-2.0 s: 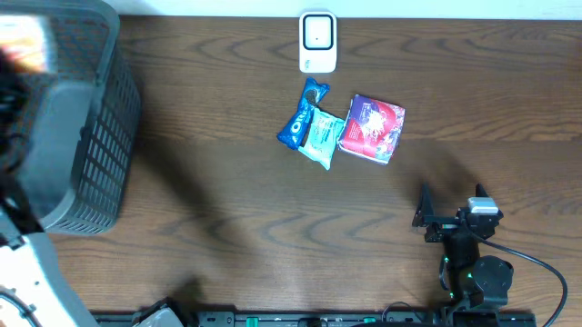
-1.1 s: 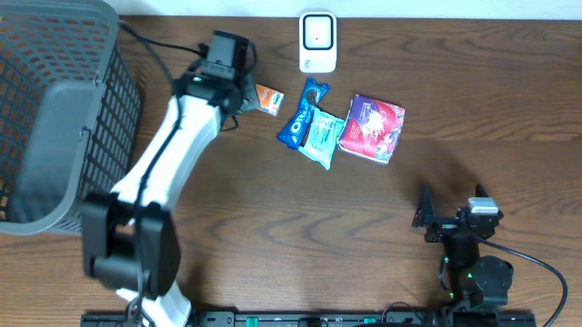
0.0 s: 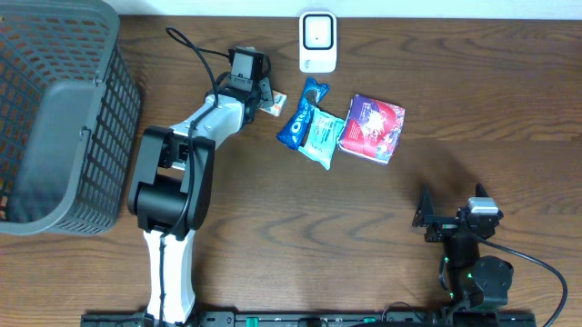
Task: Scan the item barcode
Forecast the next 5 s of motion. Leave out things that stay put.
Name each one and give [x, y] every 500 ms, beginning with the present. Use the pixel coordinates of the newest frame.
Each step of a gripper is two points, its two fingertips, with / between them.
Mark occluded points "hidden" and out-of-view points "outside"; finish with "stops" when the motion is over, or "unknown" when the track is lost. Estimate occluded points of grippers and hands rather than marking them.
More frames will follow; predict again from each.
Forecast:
small orange tissue pack: [271, 102] [276, 122] stops
purple and red package: [372, 129] [372, 129] [372, 129] [372, 129] [372, 129] [372, 129] [372, 129] [372, 129] [372, 129] [372, 129] [385, 128]
left gripper: [271, 91]/[267, 107] [276, 95]/[276, 115] [274, 71]/[276, 95] [256, 102]/[259, 129] [248, 112]/[251, 141] stops
right gripper: [424, 184]/[479, 184] [424, 184]/[479, 184] [424, 184]/[479, 184] [424, 184]/[479, 184] [425, 184]/[482, 184] [411, 193]/[467, 175] [408, 172]/[464, 151] [403, 149]/[419, 128] [394, 139]/[385, 120] [387, 136]/[382, 126] [389, 138]/[385, 128]

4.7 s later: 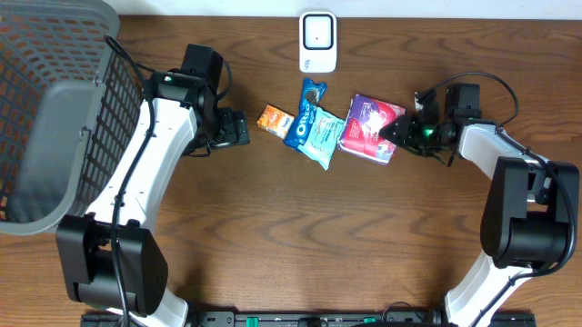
purple and red package: [372, 129] [394, 127] [417, 124] [425, 123] [376, 124] [368, 130] [368, 130] [400, 116] [424, 107] [425, 114] [425, 114]
right gripper: [384, 136]/[380, 131] [392, 139]/[388, 127] [401, 141]/[396, 123] [398, 145]/[393, 121] [352, 153]/[346, 127] [378, 107]/[375, 78] [379, 132]/[382, 113] [414, 119]/[417, 100] [440, 111]/[443, 91] [442, 116]/[445, 93] [424, 105]/[428, 77]

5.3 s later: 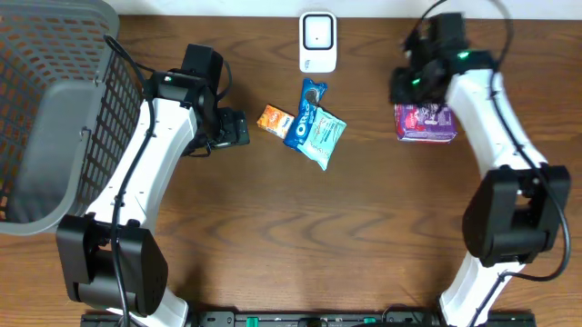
mint green wipes packet: [322, 138] [322, 138] [322, 138] [322, 138] [322, 138] [322, 138] [323, 137] [347, 134] [347, 134] [338, 125] [354, 126]
purple and red package: [425, 114] [426, 114] [436, 114] [445, 114] stops
right gripper: [392, 102]/[394, 73] [382, 126]/[382, 98] [376, 121]/[377, 95] [371, 116]/[373, 91] [353, 123]/[356, 103] [327, 139]/[332, 125] [328, 141]/[333, 132] [361, 136]/[362, 113] [328, 144]/[326, 115] [323, 152]/[317, 128] [346, 143]/[344, 125]

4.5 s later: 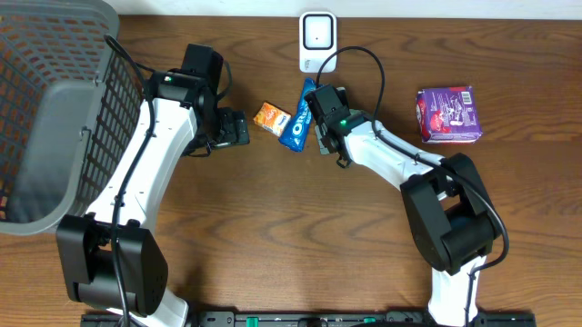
mint green wipes packet: [338, 125] [354, 126] [370, 127] [385, 128] [393, 126] [402, 125] [407, 124] [407, 124] [410, 122] [416, 119] [417, 118]
purple and red package: [448, 114] [448, 114] [448, 114] [449, 114] [449, 114] [450, 114] [451, 114] [451, 114] [454, 115] [463, 115] [465, 115]
right gripper: [323, 152]/[317, 128] [346, 143]/[344, 125] [370, 135]/[371, 121] [388, 128]/[391, 117] [386, 127]/[389, 110] [385, 125]/[387, 104] [383, 123]/[386, 97] [382, 118]/[385, 90] [379, 117]/[379, 90] [378, 123]/[375, 96] [351, 118]/[350, 95]

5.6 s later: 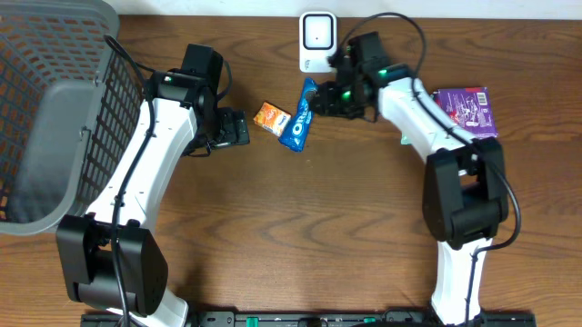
blue Oreo packet: [303, 114] [304, 113] [308, 114] [313, 117] [319, 119] [332, 125] [342, 130] [340, 129] [340, 123] [339, 116] [357, 130]
right gripper: [311, 111]/[314, 91] [302, 118]/[306, 98] [306, 127]/[306, 108] [307, 141]/[303, 120] [307, 154]/[299, 133] [315, 144]/[305, 121] [323, 133]/[312, 109] [322, 142]/[313, 123] [329, 129]/[326, 115] [337, 112]/[342, 102] [362, 126]/[368, 114]

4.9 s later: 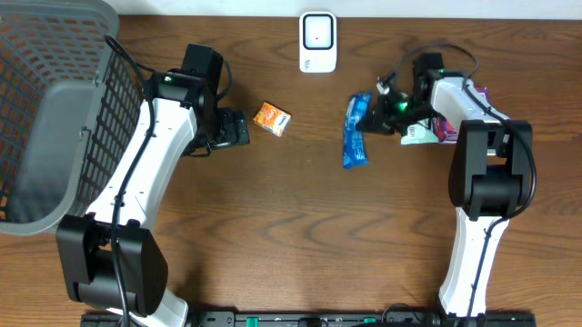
small orange tissue pack: [272, 119] [272, 119] [272, 119] [272, 119] [272, 119] [271, 119] [281, 121] [305, 124] [320, 125] stops
blue Oreo packet: [356, 130] [361, 133] [361, 133] [366, 123] stops
right gripper: [357, 128]/[362, 120] [383, 115]/[391, 91] [358, 144]/[353, 118] [363, 130]/[360, 105] [340, 106]/[343, 84] [296, 107]/[299, 88] [278, 119]/[278, 101] [301, 118]/[301, 96] [320, 118]/[320, 93] [324, 122]/[327, 102] [318, 129]/[324, 116]

